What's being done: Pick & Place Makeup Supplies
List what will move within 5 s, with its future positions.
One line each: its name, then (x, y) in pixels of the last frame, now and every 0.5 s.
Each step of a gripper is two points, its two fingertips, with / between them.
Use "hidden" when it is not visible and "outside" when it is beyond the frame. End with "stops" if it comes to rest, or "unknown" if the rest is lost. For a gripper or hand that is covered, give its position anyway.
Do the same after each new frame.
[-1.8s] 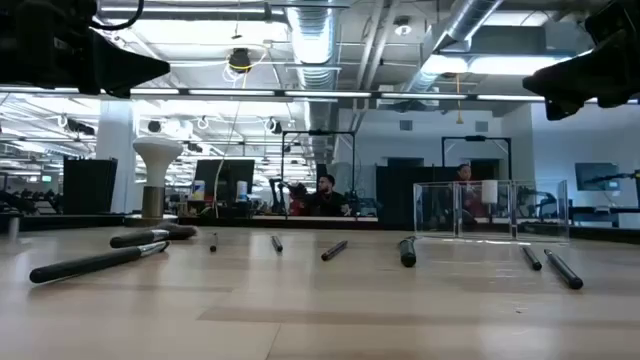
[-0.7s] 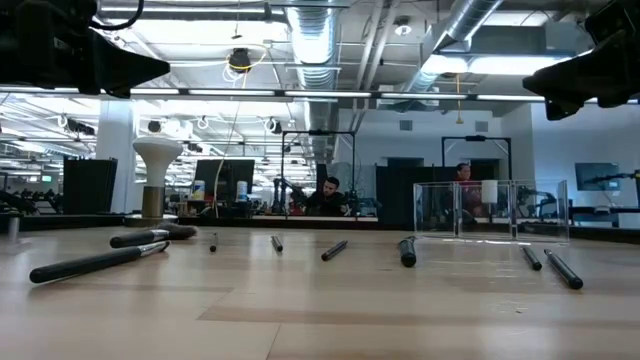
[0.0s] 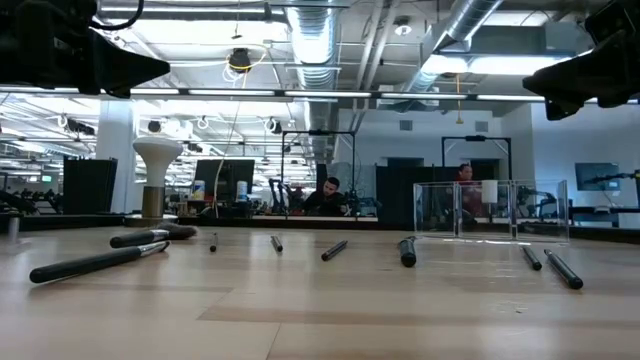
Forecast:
robot's left gripper: (168, 67)/(168, 67) (168, 67)/(168, 67) (168, 67)/(168, 67) (168, 67)/(168, 67) (168, 67)/(168, 67) (168, 67)/(168, 67) (168, 67)/(168, 67) (168, 67)/(168, 67) (168, 65)/(168, 65) (163, 14)/(163, 13) (186, 81)/(187, 75)

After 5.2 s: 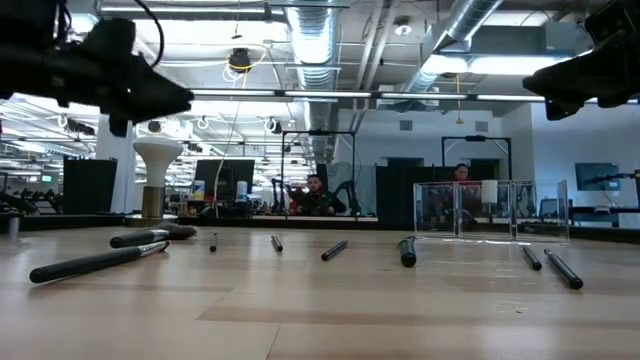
blush brush with thick handle: hidden hidden hidden hidden hidden hidden hidden hidden (632, 265) (577, 193) (525, 165)
black eyeshadow brush: (563, 269) (563, 269) (563, 269) (563, 269) (563, 269) (563, 269) (563, 269) (563, 269) (545, 264) (539, 263) (540, 263)
thin black makeup brush: (531, 257) (531, 257) (531, 257) (531, 257) (531, 257) (531, 257) (531, 257) (531, 257) (518, 256) stops
robot's left gripper: (192, 106)/(195, 98) (194, 139)/(199, 132) (194, 141)/(199, 134) (198, 140)/(201, 133) (198, 140)/(201, 133) (199, 139)/(202, 132) (202, 133)/(204, 124) (203, 129)/(205, 119) stops
robot's right gripper: (533, 79)/(524, 85) (533, 79)/(524, 85) (533, 79)/(524, 84) (529, 25)/(521, 34) outside/(525, 6) outside (582, 38)/(551, 57) outside/(628, 193) outside outside/(634, 212) (485, 114)/(482, 112)

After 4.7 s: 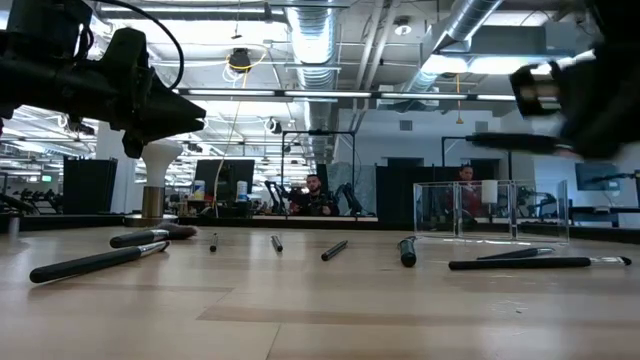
blush brush with thick handle: (540, 145) (516, 178) (492, 210) (477, 230) (477, 230) (477, 230) (477, 230) (472, 218) (461, 188) (450, 158) (439, 159)
robot's right gripper: (557, 149)/(547, 147) (476, 123)/(473, 121) (475, 139)/(474, 139) (451, 132)/(451, 132) (454, 109)/(453, 105) (468, 174)/(470, 171) (480, 236)/(479, 231) (459, 237)/(458, 235) (447, 216)/(447, 216) (428, 108)/(428, 108) (426, 128)/(427, 128)

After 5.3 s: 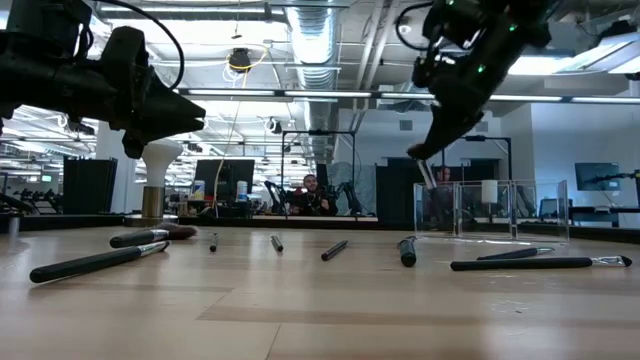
clear acrylic organizer: (491, 211) (510, 212) stops
large fan brush: (154, 236) (154, 236) (154, 236) (165, 235) (174, 234) (186, 233) (190, 232) (187, 231) (185, 231) (184, 227) (185, 223)
robot's left gripper: (204, 124)/(206, 114) (213, 123)/(215, 112) (145, 223)/(154, 215) (162, 220)/(172, 213) (164, 236)/(174, 231) (189, 218)/(198, 215) (197, 202)/(206, 196) (187, 237)/(198, 234) (185, 239)/(194, 239) (177, 245)/(187, 245) (183, 240)/(194, 240)
robot's right gripper: (422, 160)/(422, 161) (398, 111)/(400, 114) (395, 95)/(398, 99) (395, 96)/(398, 100) (395, 96)/(398, 100) (395, 96)/(398, 100) (396, 96)/(398, 99) (396, 94)/(396, 98) (396, 94)/(396, 97) (396, 94)/(397, 98) (391, 105)/(391, 108)

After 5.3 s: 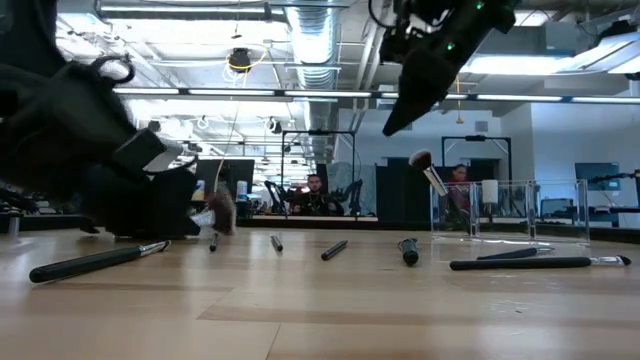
large fan brush: (185, 220) (199, 197) (213, 174) (227, 147) (236, 126) (246, 104) (251, 95) (254, 89) (257, 85) (269, 91) (360, 84)
robot's left gripper: (176, 243)/(187, 244) (189, 231)/(193, 231) (211, 182)/(214, 182) (228, 147)/(230, 148) (238, 123)/(240, 124) (245, 102)/(247, 103) (250, 99)/(252, 100) (253, 86)/(255, 87) (257, 84)/(259, 85) stops
robot's right gripper: (384, 134)/(385, 135) (363, 95)/(363, 98) (316, 115)/(318, 120) (289, 118)/(297, 129) (284, 96)/(285, 116) (283, 95)/(285, 115) (274, 58)/(272, 85) (277, 72)/(277, 96) (273, 68)/(273, 84) (274, 76)/(273, 78) (350, 70)/(350, 71)

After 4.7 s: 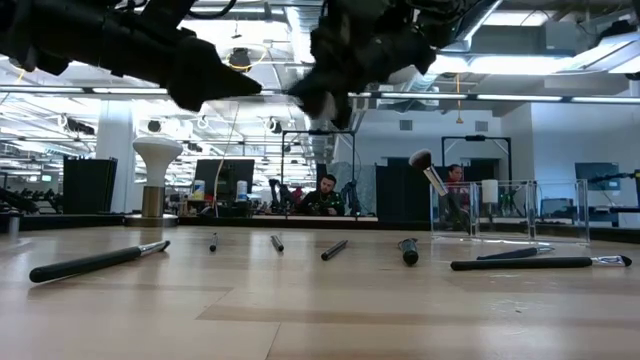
large fan brush: (277, 95) (416, 76) (498, 87) (494, 143) (504, 159) (514, 175) (520, 184) stops
robot's right gripper: (289, 98)/(289, 100) (430, 46)/(430, 46) (487, 56)/(487, 56) (481, 115)/(481, 115) (488, 133)/(486, 132) (454, 91)/(451, 93) (406, 58)/(407, 63) (402, 54)/(403, 60) (394, 45)/(395, 52) (389, 35)/(392, 45) (386, 61)/(388, 68)

